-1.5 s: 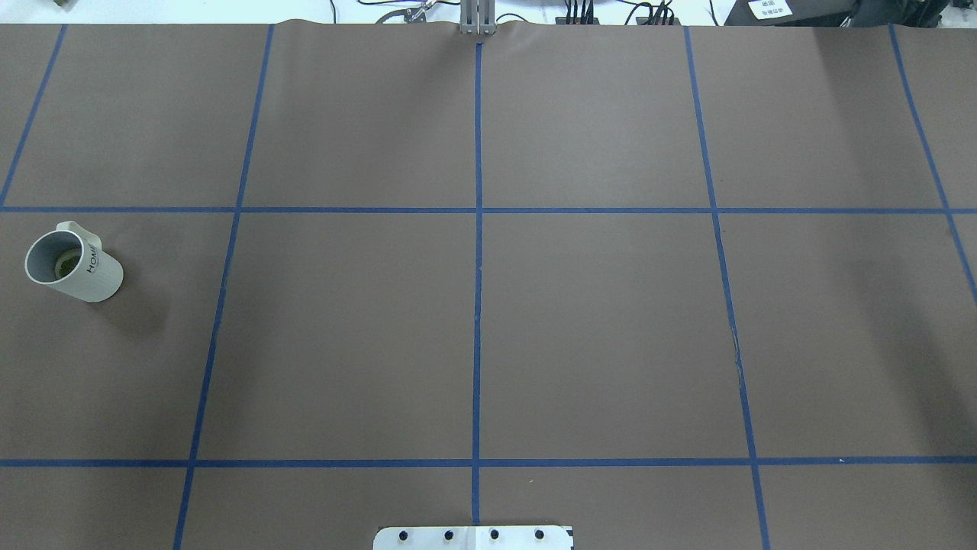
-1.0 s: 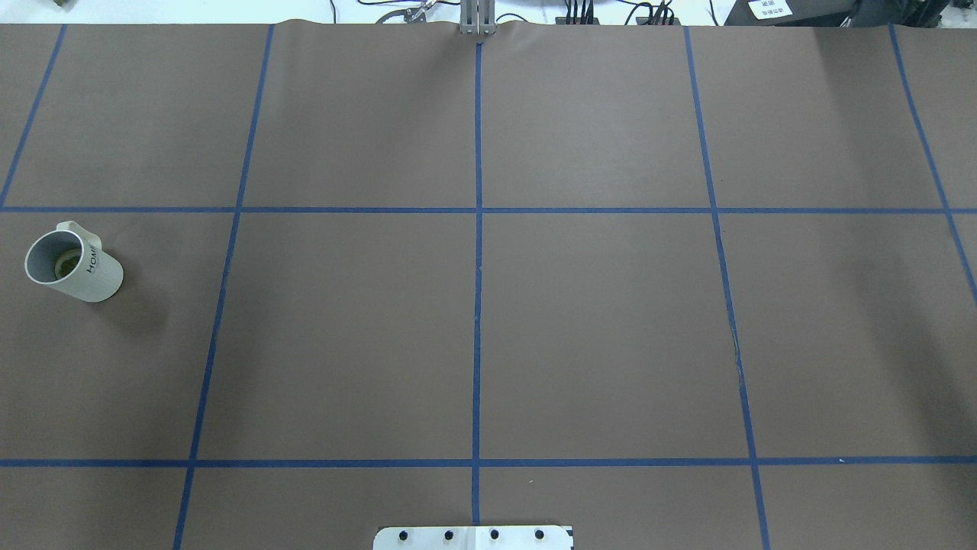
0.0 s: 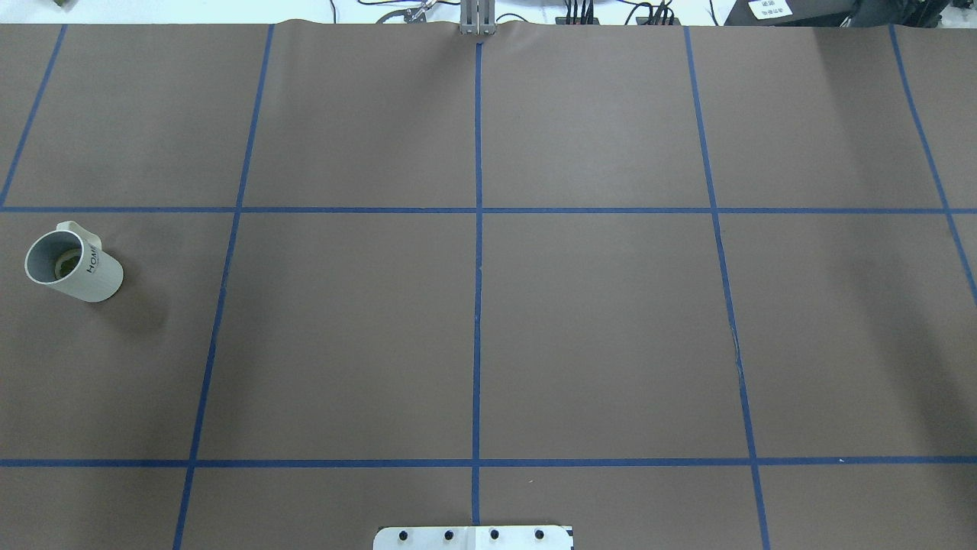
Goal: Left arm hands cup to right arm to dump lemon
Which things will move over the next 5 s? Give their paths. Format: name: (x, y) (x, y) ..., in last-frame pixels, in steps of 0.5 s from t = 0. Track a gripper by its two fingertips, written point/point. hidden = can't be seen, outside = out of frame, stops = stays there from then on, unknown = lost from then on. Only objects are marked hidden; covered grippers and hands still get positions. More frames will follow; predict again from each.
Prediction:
white mug: (75, 264) (75, 264) (75, 264) (75, 264) (75, 264) (75, 264) (75, 264) (76, 264) (97, 245) (142, 223) (229, 192)
lemon slice: (69, 264) (69, 264) (69, 264) (69, 264) (69, 264) (69, 264) (69, 264) (69, 264) (92, 245) (137, 222) (223, 192)
robot's left gripper: outside outside outside outside outside outside/(49, 249) outside/(56, 260) (23, 269)/(56, 268) (52, 257)/(54, 257) (89, 218)/(92, 217) (186, 200)/(189, 199)

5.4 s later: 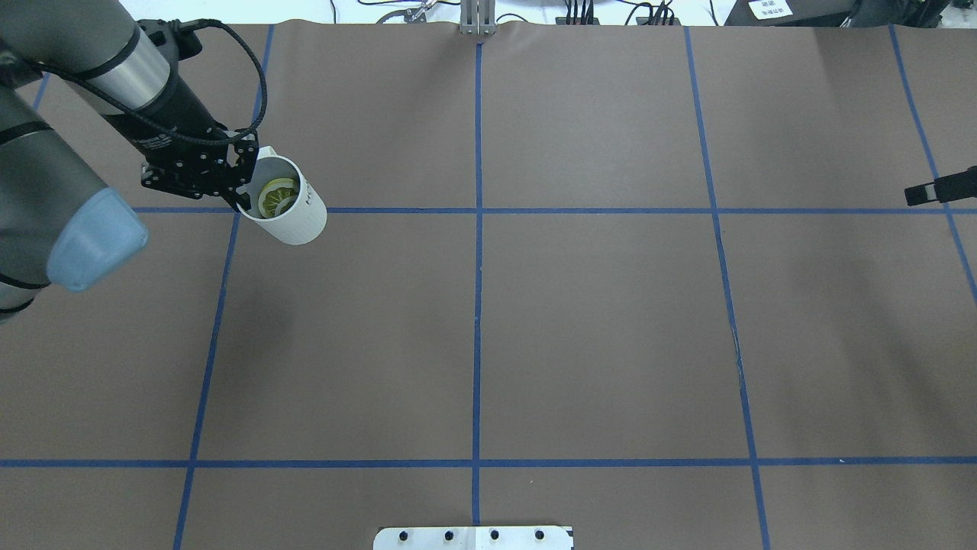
white mug: (284, 199) (358, 190) (397, 172) (424, 160) (439, 160) (461, 171) (483, 189) (503, 213) (512, 228) (515, 230) (520, 233)
lemon slice: (279, 197) (352, 189) (391, 170) (418, 159) (432, 160) (453, 170) (474, 187) (494, 212) (504, 228) (507, 230) (512, 233)
robot's left gripper: (244, 205)/(247, 204) (322, 197)/(325, 196) (363, 181)/(366, 180) (395, 168)/(397, 166) (411, 169)/(413, 167) (428, 178)/(430, 176) (456, 195)/(458, 193) (477, 225)/(479, 223) (485, 238)/(487, 236) (487, 239)/(489, 237) (493, 243)/(495, 241)
robot's right gripper: (906, 198)/(950, 187) (810, 159)/(860, 146) (679, 175)/(733, 157) (591, 192)/(647, 172) (537, 230)/(596, 206) (512, 259)/(573, 232) (495, 279)/(558, 249) (484, 285)/(548, 255) (486, 275)/(550, 244) stops

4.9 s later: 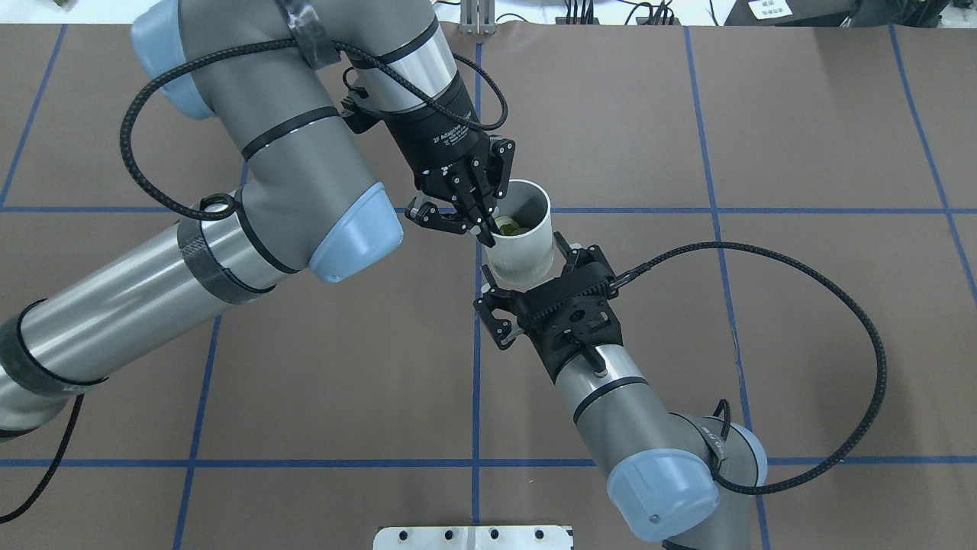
white mug: (519, 231) (523, 239) (525, 241) (524, 241) (522, 240) (534, 222) (614, 185) (735, 155) (843, 164) (919, 199) (974, 228)
robot's left gripper: (491, 241)/(493, 239) (497, 250)/(500, 248) (499, 253)/(501, 251) (499, 254)/(501, 252) (484, 265)/(516, 236) (454, 244)/(514, 189) (438, 215)/(498, 158) (435, 212)/(494, 156) stops
robot's right gripper: (487, 269)/(552, 239) (486, 269)/(551, 239) (486, 268)/(551, 239) (489, 264)/(549, 237) (489, 263)/(547, 237) (497, 251)/(555, 226) (562, 202)/(622, 189) (682, 173)/(738, 168) (790, 180)/(847, 179) (905, 196)/(951, 202) outside

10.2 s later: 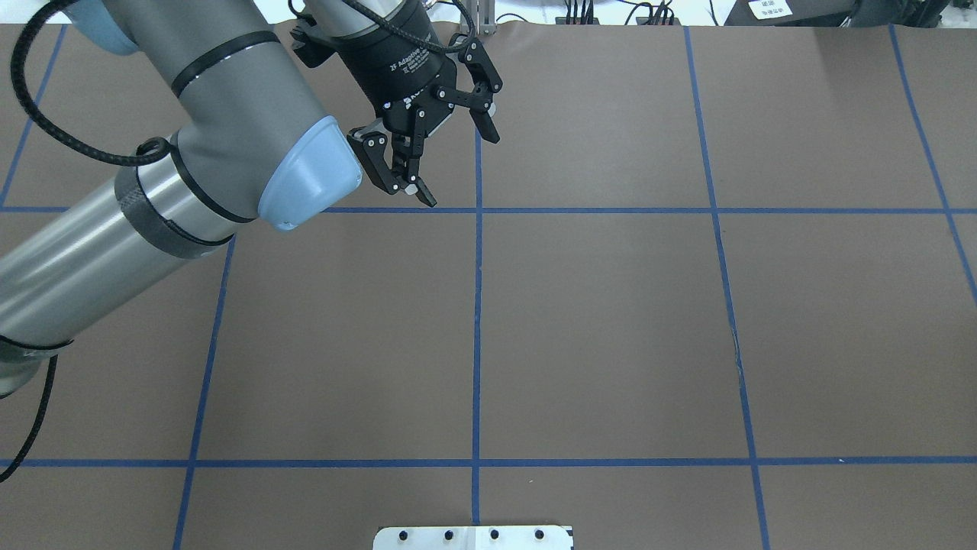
white mug: hidden hidden hidden hidden hidden (724, 121) (638, 138) (572, 150) (551, 159) (544, 166) (537, 165)
robot's left gripper: (432, 200)/(490, 142) (430, 199)/(487, 142) (427, 195)/(484, 138) (427, 193)/(483, 136) (428, 192)/(484, 135) (427, 185)/(483, 128) (424, 177)/(479, 121) (425, 168)/(480, 112) (425, 150)/(483, 94) (440, 130)/(500, 76) (442, 137)/(503, 89)
robot's right gripper: outside outside outside outside (970, 121)/(959, 158) (749, 108)/(769, 137) (584, 146)/(618, 166) (519, 166)/(567, 174) (511, 181)/(565, 181) (513, 188)/(569, 177) (502, 191)/(559, 175)

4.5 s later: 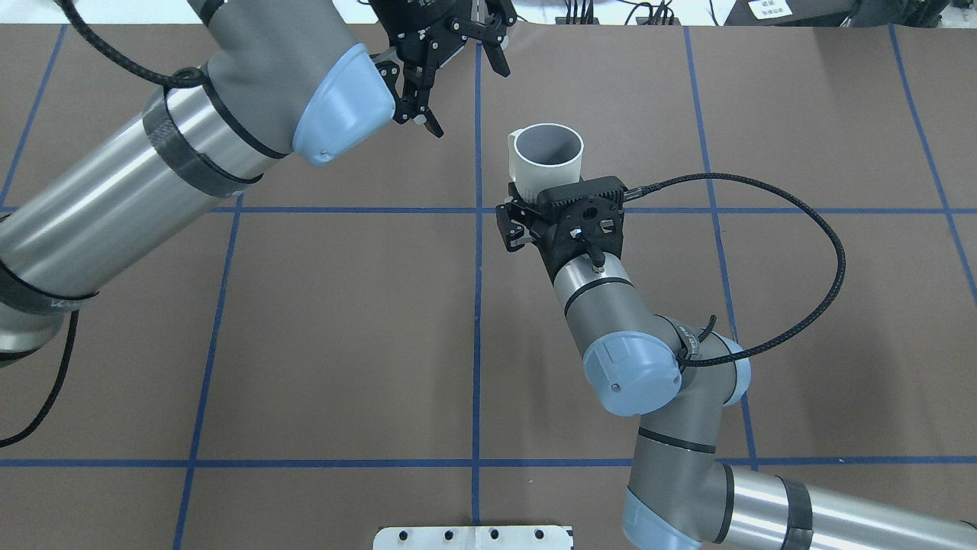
white mug: (545, 167) (537, 165) (530, 164) (532, 165) (528, 170) (527, 173) (527, 174) (528, 174) (528, 175) (520, 159) (498, 111)
robot's left gripper: (438, 132)/(498, 77) (442, 134)/(502, 86) (457, 176)/(516, 133) (469, 189)/(522, 151) (477, 191)/(524, 157) (485, 189)/(522, 162) (490, 190)/(520, 167) (501, 183)/(504, 181) (499, 184)/(502, 182) (500, 183)/(503, 181) (476, 134)/(479, 132)
robot's right gripper: (513, 188)/(569, 177) (503, 191)/(560, 175) (496, 186)/(554, 171) (501, 183)/(560, 170) (497, 189)/(557, 175) (495, 190)/(556, 177) (494, 192)/(555, 178) (494, 192)/(555, 178) (495, 198)/(564, 182) (491, 200)/(560, 184) (488, 208)/(558, 191)

